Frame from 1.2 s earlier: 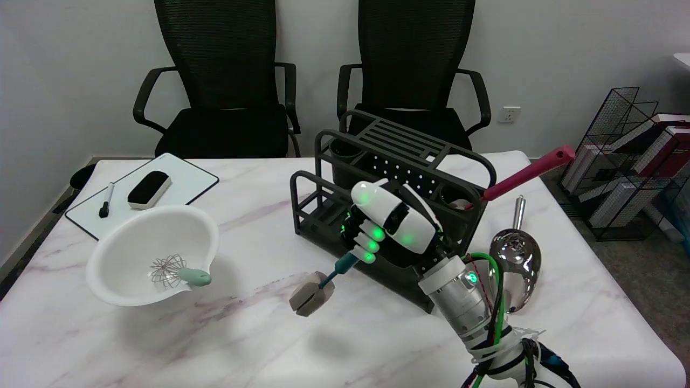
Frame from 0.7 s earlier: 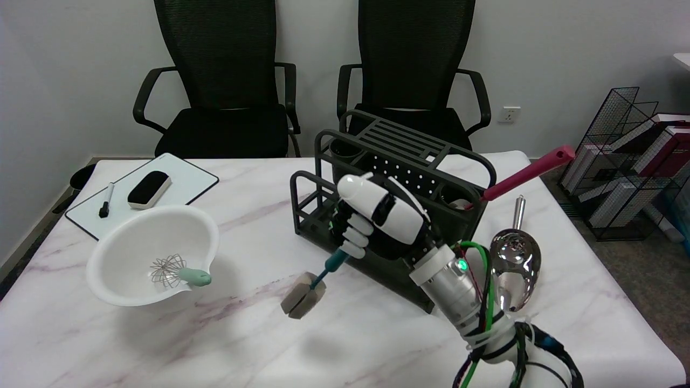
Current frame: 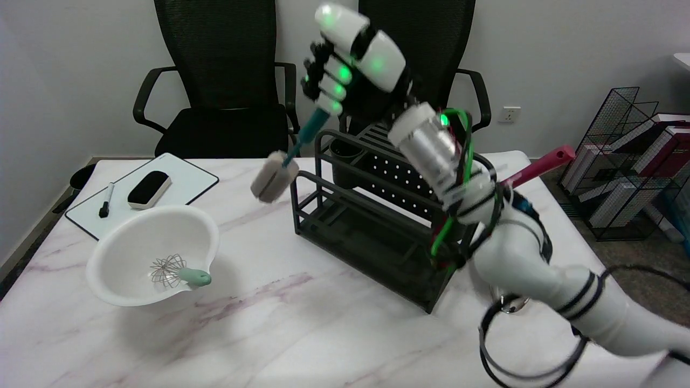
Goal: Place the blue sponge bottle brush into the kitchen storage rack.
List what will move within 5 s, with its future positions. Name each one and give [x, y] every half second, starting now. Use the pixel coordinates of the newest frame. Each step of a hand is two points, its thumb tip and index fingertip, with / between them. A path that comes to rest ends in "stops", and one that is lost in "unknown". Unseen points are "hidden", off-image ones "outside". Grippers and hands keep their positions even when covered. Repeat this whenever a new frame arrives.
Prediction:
blue sponge bottle brush: [295, 149] [300, 85] [318, 66] [342, 78] [353, 94] [355, 105] [355, 112] [346, 113] [342, 112] [346, 112] [350, 115]
five-fingered robot hand: [321, 13]/[346, 75] [321, 0]/[344, 8] outside [326, 0]/[347, 16] [325, 1]/[354, 31] [323, 8]/[357, 45] [323, 18]/[358, 56] [318, 10]/[352, 51] [317, 8]/[351, 49] [321, 9]/[355, 50] [326, 13]/[358, 53]

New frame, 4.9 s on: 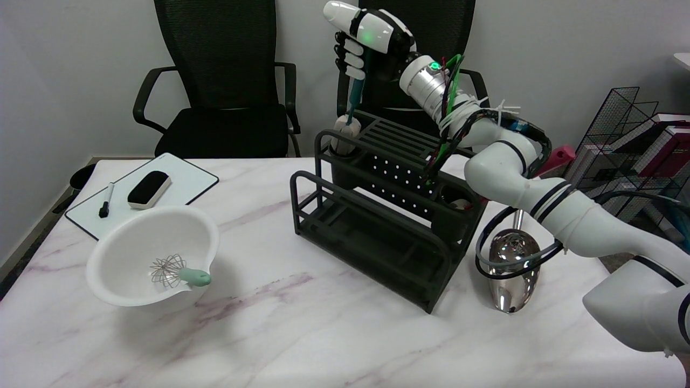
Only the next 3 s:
blue sponge bottle brush: [350, 112] [350, 121] [351, 125] [352, 128] stops
five-fingered robot hand: [327, 10]/[359, 51] [325, 23]/[357, 61] [319, 41]/[342, 55] [313, 59]/[326, 48] [308, 77]/[310, 40] [341, 71]/[351, 34] [365, 66]/[381, 30]

